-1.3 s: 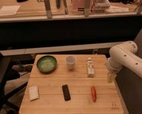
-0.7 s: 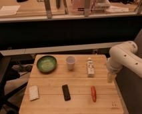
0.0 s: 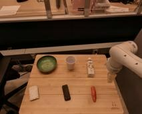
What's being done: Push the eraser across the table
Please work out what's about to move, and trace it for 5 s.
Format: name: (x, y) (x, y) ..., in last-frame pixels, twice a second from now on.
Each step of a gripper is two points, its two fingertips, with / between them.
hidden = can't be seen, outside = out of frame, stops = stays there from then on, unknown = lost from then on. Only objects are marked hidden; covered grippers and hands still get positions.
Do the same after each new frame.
robot's right gripper: (110, 82)/(106, 65) (110, 82)/(106, 65) (104, 84)/(99, 68) (101, 89)/(95, 72) (97, 93)/(89, 77) (94, 95)/(86, 80) (93, 97)/(85, 81) (93, 98)/(84, 83) (92, 99)/(84, 84) (88, 95)/(85, 90) (84, 93)/(84, 92)

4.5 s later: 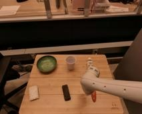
black rectangular eraser: (66, 93) (66, 93) (66, 93) (66, 93) (66, 93) (65, 93) (62, 93) (60, 93) (59, 94) stops
robot's right gripper: (88, 95)/(85, 90) (84, 93)/(84, 92) (81, 93)/(81, 92) (77, 92)/(76, 92) (74, 92)/(74, 91) (71, 92)/(70, 91) (67, 91)/(67, 90) (65, 90)/(64, 89) (63, 89)/(62, 89) (62, 89)/(62, 89) (62, 89)/(61, 88)

